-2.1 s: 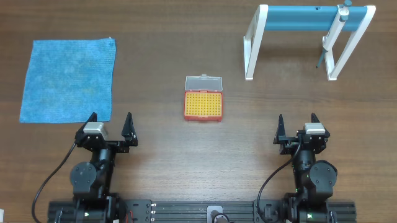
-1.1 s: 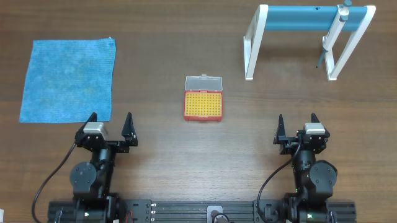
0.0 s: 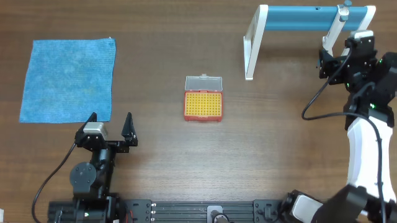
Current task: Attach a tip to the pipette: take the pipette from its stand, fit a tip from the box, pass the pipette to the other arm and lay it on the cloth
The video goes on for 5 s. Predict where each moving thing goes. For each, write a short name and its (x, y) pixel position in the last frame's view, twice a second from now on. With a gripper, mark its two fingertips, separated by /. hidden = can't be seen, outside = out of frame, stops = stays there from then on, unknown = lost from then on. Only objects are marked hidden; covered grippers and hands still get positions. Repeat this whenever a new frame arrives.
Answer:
white and blue pipette: (335, 31) (335, 31) (335, 31) (330, 26) (321, 17) (200, 71) (202, 78) (201, 79) (199, 81) stops
right gripper: (321, 50)/(351, 48) (324, 37)/(349, 38) (325, 36)/(341, 37) (320, 30)/(334, 32) (311, 22)/(325, 24) (194, 81)/(200, 76) (197, 88)/(202, 83) (196, 89)/(202, 84) (194, 91)/(200, 86) stops

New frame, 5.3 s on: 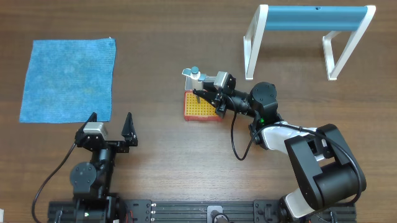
white and blue pipette: (197, 82) (197, 77) (195, 63) (193, 50) (192, 49) (190, 51) (186, 59) (177, 70) (171, 79) (164, 82) (131, 99)
yellow pipette tip: (199, 103) (199, 102) (199, 92) (200, 81) (194, 81) (189, 87) (186, 101) (181, 111) (177, 123) (169, 134) (140, 152)
left gripper: (94, 113)/(130, 113) (94, 113)/(130, 113) (94, 113)/(130, 113) (94, 113)/(130, 113) (85, 107)/(122, 106) (105, 80)/(135, 84) (155, 54)/(170, 65) (170, 68)/(179, 74) (178, 73)/(183, 77) (169, 72)/(175, 77) (129, 78)/(140, 83)
right gripper: (193, 92)/(198, 87) (193, 88)/(198, 83) (191, 75)/(197, 70) (189, 63)/(195, 57) (187, 63)/(192, 57) (185, 66)/(189, 60) (182, 75)/(186, 69) (175, 85)/(178, 80) (169, 94)/(173, 89) (188, 92)/(203, 65) (270, 59)/(316, 53)

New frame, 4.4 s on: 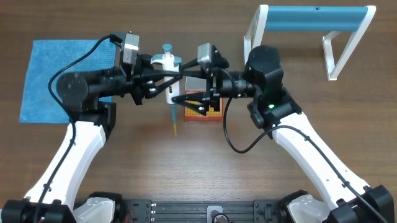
white and blue pipette: (170, 79) (138, 96) (96, 74) (77, 62) (88, 61) (95, 61) (98, 62) (102, 64) stops
yellow pipette tip: (175, 130) (145, 148) (97, 127) hidden (91, 100) (91, 100) (92, 103) (97, 105) (97, 105) (97, 105) hidden
left gripper: (177, 71)/(182, 76) (137, 77)/(147, 82) (90, 58)/(103, 60) (71, 49)/(85, 49) (82, 50)/(95, 50) (89, 50)/(102, 50) (83, 51)/(105, 50) (75, 50)/(107, 49) (28, 22)/(49, 19) (23, 31)/(47, 25) (64, 80)/(103, 74)
right gripper: (172, 99)/(181, 67) (254, 66)/(294, 56) (302, 118)/(344, 117) (277, 115)/(311, 112) (266, 114)/(296, 110) stops

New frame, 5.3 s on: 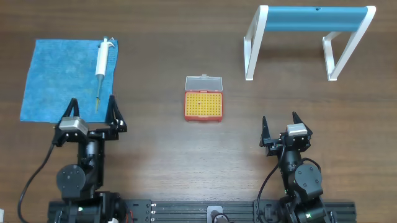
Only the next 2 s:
left gripper: (74, 98)/(112, 95) (91, 110)/(127, 110) (94, 112)/(130, 113) stops
right gripper: (264, 116)/(293, 111) (264, 116)/(293, 111) (272, 114)/(301, 112) (281, 113)/(311, 113) (286, 112)/(317, 113)

